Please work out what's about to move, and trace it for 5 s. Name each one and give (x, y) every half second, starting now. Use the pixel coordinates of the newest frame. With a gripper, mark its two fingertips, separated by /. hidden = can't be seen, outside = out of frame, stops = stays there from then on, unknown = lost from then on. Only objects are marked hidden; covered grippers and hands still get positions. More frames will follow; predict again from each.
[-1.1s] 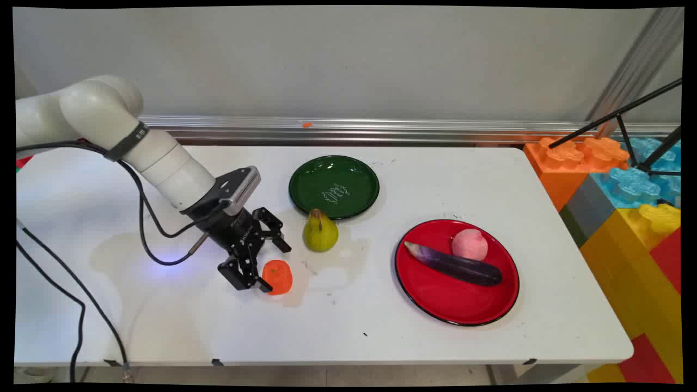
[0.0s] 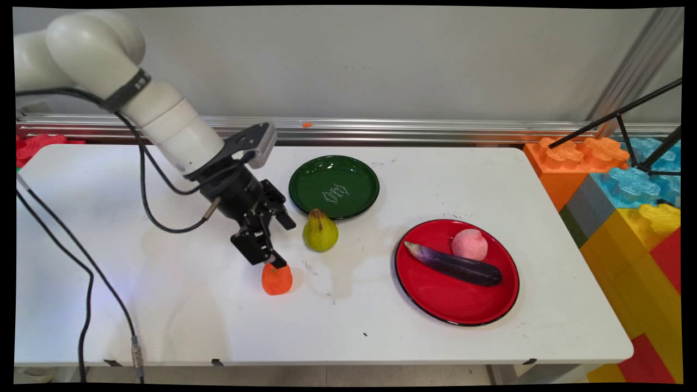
purple eggplant: (455, 266) (455, 266) (455, 266) (455, 266) (455, 266) (455, 266) (455, 266) (455, 266) (456, 267) (461, 266) (469, 257)
black robot gripper: (283, 266)/(293, 226) (303, 258)/(311, 218) (338, 254)/(344, 215) (378, 251)/(381, 214) (413, 251)/(414, 214) (423, 265)/(424, 228) (435, 274)/(436, 237) (440, 274)/(440, 245) (442, 270)/(446, 255) (447, 268)/(450, 255) (454, 258)/(458, 246)

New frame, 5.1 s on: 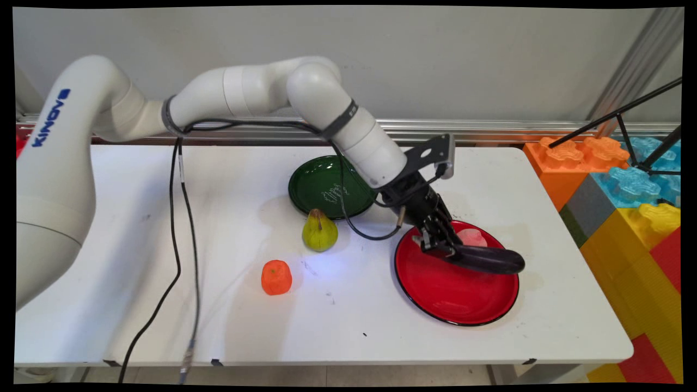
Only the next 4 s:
purple eggplant: (472, 255) (457, 246) (439, 240) (403, 238) (373, 240) (347, 247) (331, 254) (325, 261) (322, 267)
black robot gripper: (456, 256)/(460, 244) (440, 246)/(444, 233) (421, 240)/(426, 226) (388, 241)/(394, 227) (360, 243)/(366, 229) (333, 250)/(341, 236) (316, 257)/(326, 243) (310, 265)/(323, 246) (306, 274)/(323, 250)

